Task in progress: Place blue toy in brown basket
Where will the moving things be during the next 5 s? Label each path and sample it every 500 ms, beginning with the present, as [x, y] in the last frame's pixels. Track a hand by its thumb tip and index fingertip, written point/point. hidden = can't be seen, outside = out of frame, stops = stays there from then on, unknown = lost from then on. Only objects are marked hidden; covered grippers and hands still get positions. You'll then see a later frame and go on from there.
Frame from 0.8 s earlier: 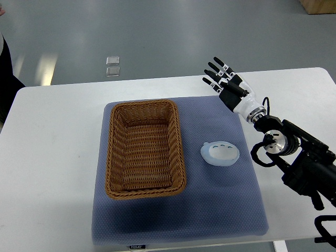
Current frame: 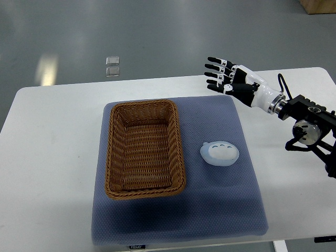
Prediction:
light blue plush toy: [220, 153] [220, 153] [220, 153] [220, 153] [220, 153] [221, 137] [214, 113] [164, 105] [130, 135] [135, 145] [137, 148]
black and white robot hand: [223, 89]/[208, 87] [226, 120]/[205, 99] [226, 146]/[202, 114] [226, 162]/[204, 130] [222, 165]/[203, 138] [220, 148]/[208, 126] [212, 120]/[206, 101] [164, 112]/[155, 92] [129, 141]/[119, 123] [139, 154]/[118, 126] [174, 111]/[153, 92]

